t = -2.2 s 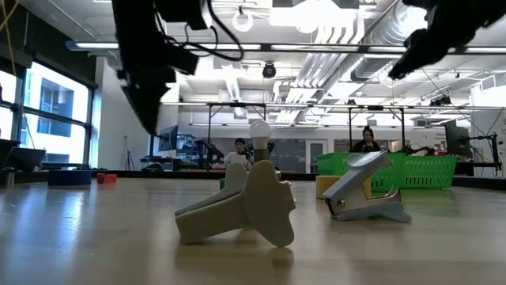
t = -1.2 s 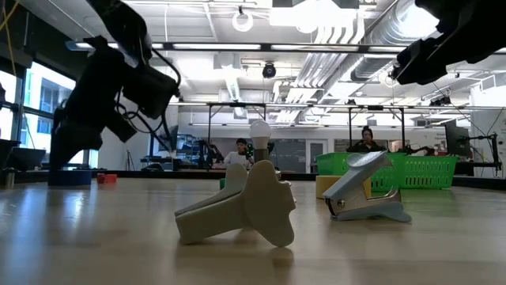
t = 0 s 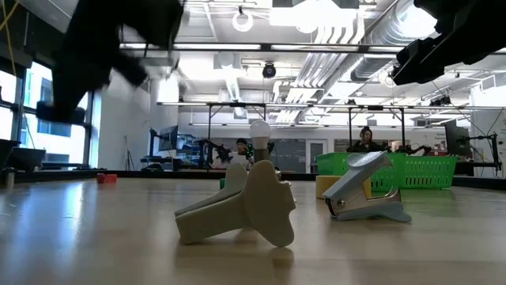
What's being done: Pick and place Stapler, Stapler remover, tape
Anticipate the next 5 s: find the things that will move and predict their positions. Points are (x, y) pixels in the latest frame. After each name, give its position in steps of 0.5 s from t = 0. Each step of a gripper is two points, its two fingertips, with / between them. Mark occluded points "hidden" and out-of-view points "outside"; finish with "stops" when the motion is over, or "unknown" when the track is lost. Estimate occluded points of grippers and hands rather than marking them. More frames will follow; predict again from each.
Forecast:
blue tape roll: (61, 113) (8, 60) hidden hidden hidden hidden hidden hidden hidden hidden hidden
robot's left gripper: (62, 118)/(61, 120) (8, 61)/(9, 59) outside outside outside outside outside (116, 85)/(123, 93) (118, 120)/(128, 127) (100, 161)/(112, 167) (107, 164)/(120, 169)
robot's right gripper: (421, 68)/(396, 82) (430, 68)/(400, 81) (434, 64)/(403, 80) (461, 34)/(418, 57) (462, 26)/(417, 50) (463, 25)/(418, 50) (448, 28)/(409, 50) (439, 33)/(403, 52) (441, 53)/(408, 69) (450, 96)/(416, 105) (449, 94)/(415, 103)

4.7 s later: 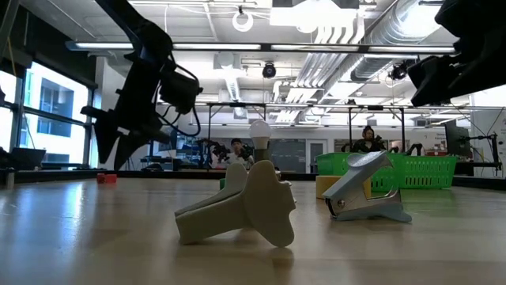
small red stapler: (107, 178) (105, 178) (104, 174) (103, 170) (103, 167) hidden hidden hidden hidden hidden hidden
robot's left gripper: (103, 162)/(116, 167) (99, 174)/(113, 179) (89, 178)/(92, 180) (88, 182)/(88, 182) (117, 156)/(117, 156) (236, 50)/(236, 50) outside outside outside outside outside
robot's right gripper: (448, 95)/(414, 104) (458, 92)/(420, 103) (457, 92)/(419, 103) (458, 92)/(420, 103) (453, 85)/(416, 97) (443, 57)/(409, 78) outside outside outside outside outside

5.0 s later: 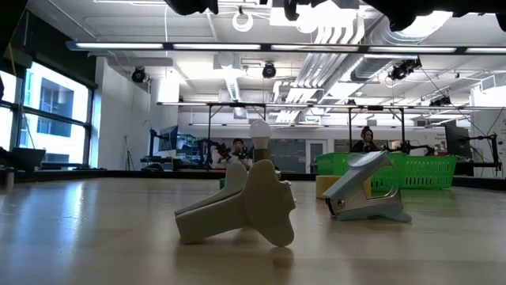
small red stapler: hidden hidden hidden (367, 31) (391, 109) hidden hidden hidden hidden hidden hidden
robot's left gripper: outside outside outside outside outside (275, 6)/(275, 6) (247, 31)/(247, 31) (195, 105)/(195, 105) (192, 137)/(192, 137) (188, 137)/(188, 137) (179, 132)/(179, 132)
robot's right gripper: outside outside outside/(355, 1) (357, 42)/(358, 41) (389, 119)/(391, 118) (390, 139)/(401, 136) (357, 99)/(358, 109) (382, 77)/(361, 92) (405, 92)/(361, 102) (429, 138)/(357, 145) (430, 145)/(350, 162)

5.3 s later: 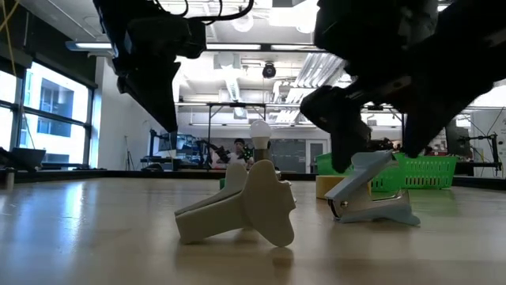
light blue staple remover: (370, 190) (367, 190) (364, 190) (346, 184) (330, 152) (340, 113) (342, 142) hidden hidden hidden hidden
robot's left gripper: (175, 130)/(175, 130) (174, 131)/(174, 131) (174, 131)/(174, 131) (175, 131)/(175, 131) (168, 129)/(168, 129) (162, 127)/(162, 127) (162, 127)/(162, 127) (167, 126)/(167, 126) (190, 106)/(190, 106) (216, 125)/(216, 125) (223, 137)/(229, 139)
robot's right gripper: (403, 156)/(337, 170) (399, 164)/(334, 179) (397, 164)/(336, 179) (355, 170)/(349, 171) (332, 133)/(332, 133) (348, 97)/(348, 97) (344, 136)/(344, 135) (337, 132)/(338, 130) (333, 91)/(329, 96) (366, 67)/(350, 77) (381, 69)/(363, 78)

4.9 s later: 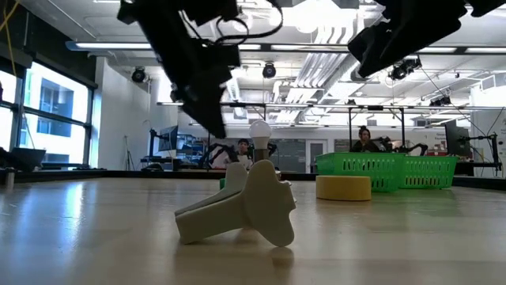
green tape roll: (231, 184) (231, 184) (231, 184) (231, 184) (231, 184) (230, 184) (232, 176) (249, 133) (265, 89) (272, 81) (275, 82)
robot's left gripper: (221, 135)/(226, 136) (224, 145)/(228, 151) (231, 150)/(215, 159) (224, 156)/(205, 163) (231, 174)/(212, 181) (244, 179)/(224, 185) (234, 194)/(216, 199) (239, 190)/(230, 190) (272, 99)/(262, 94) (286, 80)/(277, 75) (283, 84)/(274, 79)
robot's right gripper: (380, 64)/(361, 75) (384, 88)/(366, 95) (382, 95)/(365, 101) (374, 88)/(357, 95) (354, 71)/(340, 78) (353, 78)/(340, 85) (355, 81)/(342, 88) (345, 75)/(334, 82) (362, 43)/(340, 49) (322, 64)/(308, 59) (279, 80)/(268, 70)

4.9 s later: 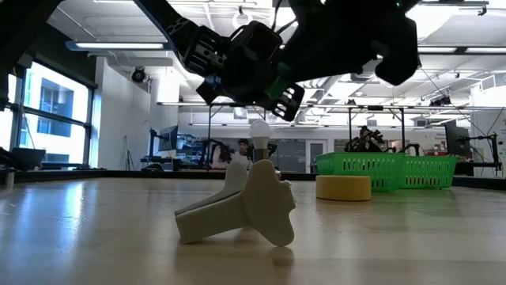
green tape roll: (275, 82) (273, 86) (271, 90) (274, 97) (279, 104) (278, 105) (278, 106) (317, 107) (381, 106) hidden hidden
robot's left gripper: (285, 82)/(276, 76) (278, 91)/(269, 86) (279, 93)/(270, 88) (286, 105)/(278, 100) (293, 114)/(281, 108) (298, 111)/(270, 98) (298, 111)/(269, 98) (281, 92)/(261, 80) (248, 104)/(232, 83) (246, 99)/(231, 72) (256, 91)/(240, 63)
robot's right gripper: (283, 79)/(273, 69) (279, 89)/(268, 80) (279, 89)/(273, 84) (281, 94)/(277, 90) (286, 100)/(282, 97) (283, 97)/(279, 94) (285, 99)/(281, 95) (315, 114)/(312, 110) (391, 99)/(391, 97) (400, 109)/(403, 102) (399, 113)/(402, 107)

